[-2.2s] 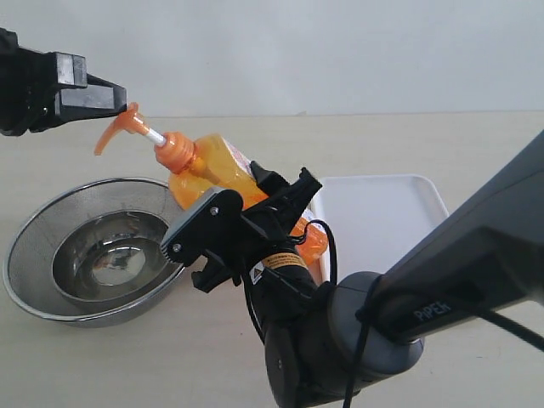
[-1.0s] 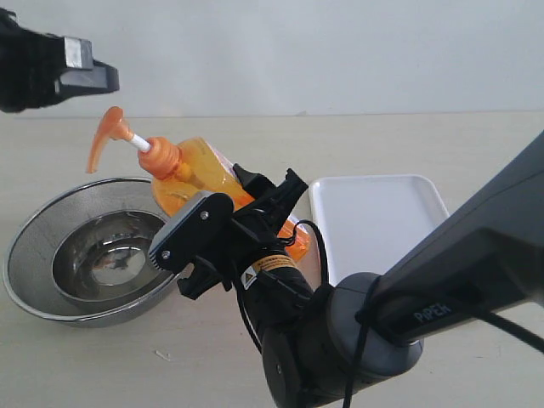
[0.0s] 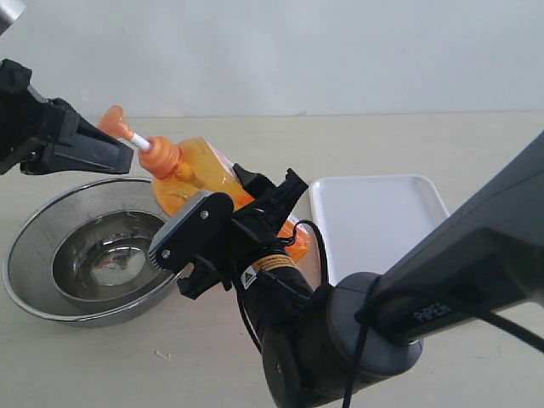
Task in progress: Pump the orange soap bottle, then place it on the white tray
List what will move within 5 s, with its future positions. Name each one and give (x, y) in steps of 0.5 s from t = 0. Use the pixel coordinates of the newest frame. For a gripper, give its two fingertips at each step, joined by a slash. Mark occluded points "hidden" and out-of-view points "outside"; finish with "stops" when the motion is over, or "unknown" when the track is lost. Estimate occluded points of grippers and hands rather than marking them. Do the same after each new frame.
orange soap pump bottle: (215, 194) (216, 193) (213, 195) (212, 197) (212, 199) (213, 198) (215, 196) (220, 195) (222, 194) (226, 195) (229, 196)
robot's left gripper: (128, 158)/(130, 158) (117, 148)/(120, 148) (79, 71)/(82, 71) (110, 105)/(112, 105) (107, 115)/(110, 115) (81, 87)/(84, 87) (95, 107)/(98, 107) (110, 119)/(113, 119) (110, 119)/(113, 119) (112, 124)/(115, 124) (119, 136)/(122, 136)

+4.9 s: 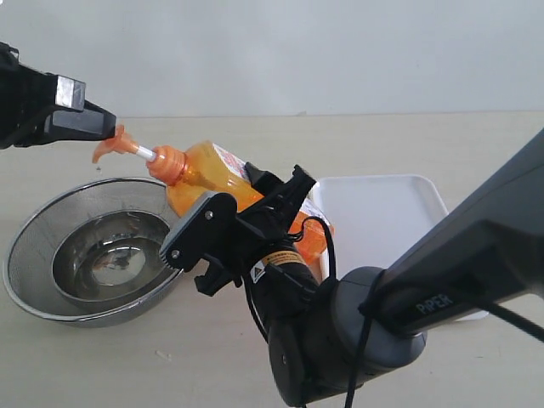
orange soap pump bottle: (229, 196) (230, 196) (220, 194) (230, 189) (247, 184) (252, 182) stops
robot's left gripper: (119, 136)/(122, 136) (120, 134)/(123, 134) (97, 92)/(100, 92) outside outside outside outside outside outside outside outside
robot's right gripper: (208, 211)/(243, 170) (209, 211)/(244, 170) (196, 213)/(233, 173) (216, 196)/(262, 166) (221, 188)/(273, 167) (222, 185)/(276, 174) stops

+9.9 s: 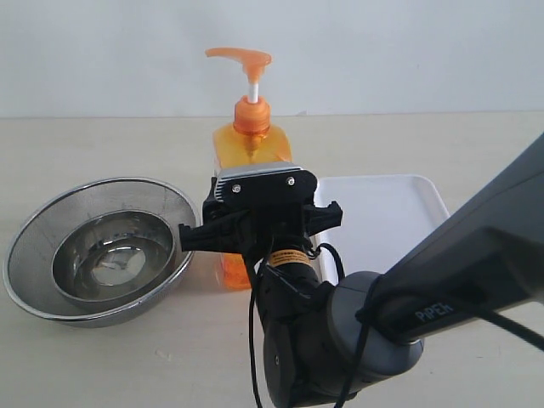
orange soap pump bottle: (253, 181) (253, 167) (253, 153) (261, 144) (344, 120) (395, 107) (404, 122) (406, 145) (403, 154) (396, 155) (390, 156)
robot's right gripper: (218, 184)/(272, 176) (218, 185)/(272, 175) (216, 157)/(273, 147) (225, 152)/(283, 145) (301, 115)/(361, 112) (372, 104)/(431, 101) (353, 155)/(405, 147) (372, 152)/(426, 150) (364, 153)/(417, 149) (351, 155)/(417, 150) (345, 174)/(410, 165)

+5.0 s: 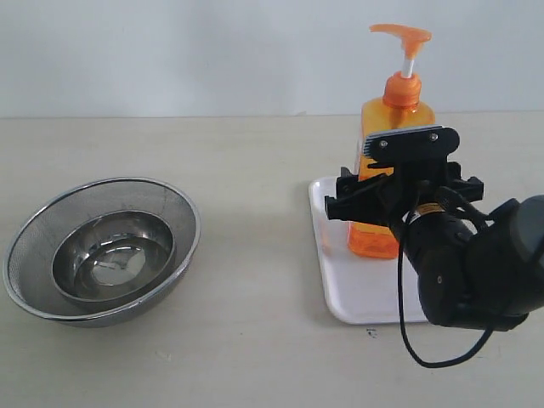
robot's right gripper: (345, 174)/(410, 165) (346, 172)/(412, 165) (344, 189)/(408, 181) (343, 182)/(410, 173) (362, 211)/(431, 205) (379, 233)/(452, 226) (378, 246)/(449, 239) (375, 252)/(447, 247) (375, 265)/(440, 260) (404, 275)/(406, 275) (404, 276)/(406, 276)

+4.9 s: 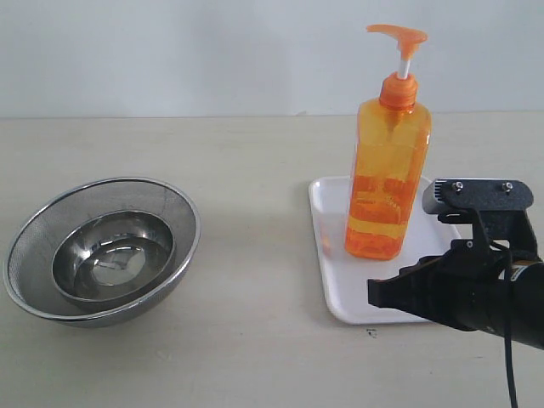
robot's right gripper: (404, 276)/(406, 276) (404, 276)/(406, 276) (404, 276)/(406, 276) (403, 277)/(406, 277) (416, 237)/(419, 236) outside outside outside outside stops

